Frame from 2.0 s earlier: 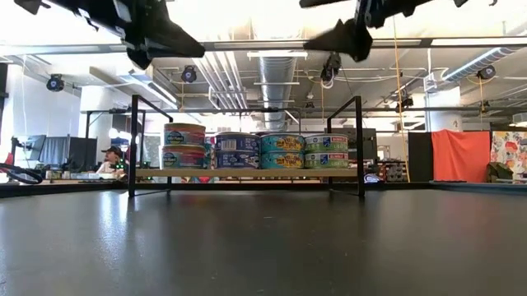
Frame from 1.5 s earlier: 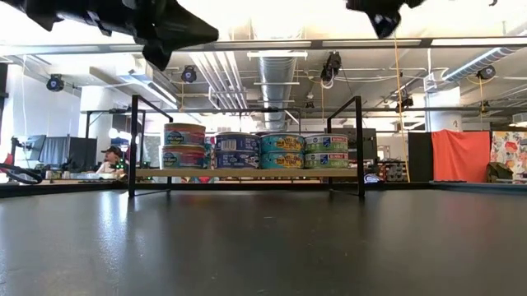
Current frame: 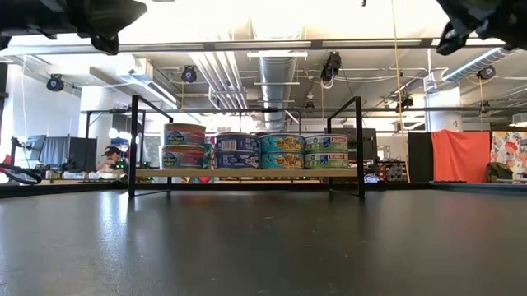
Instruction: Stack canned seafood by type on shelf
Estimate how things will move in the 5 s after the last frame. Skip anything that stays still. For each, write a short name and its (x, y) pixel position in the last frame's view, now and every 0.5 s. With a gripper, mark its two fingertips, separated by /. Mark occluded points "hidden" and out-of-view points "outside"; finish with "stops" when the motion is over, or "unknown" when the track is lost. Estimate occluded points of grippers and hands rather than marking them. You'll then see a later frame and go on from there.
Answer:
left gripper: (147, 10)/(146, 6) (138, 35)/(137, 31) (129, 60)/(129, 56) (120, 63)/(119, 58) (115, 66)/(115, 62) (125, 75)/(124, 70) stops

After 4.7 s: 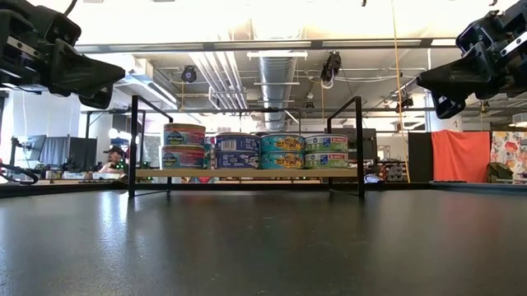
right gripper: (417, 81)/(419, 76) (417, 81)/(419, 76) (417, 81)/(419, 76) (417, 81)/(419, 76) (417, 81)/(419, 76) (416, 91)/(419, 86) (416, 96)/(419, 91) stops

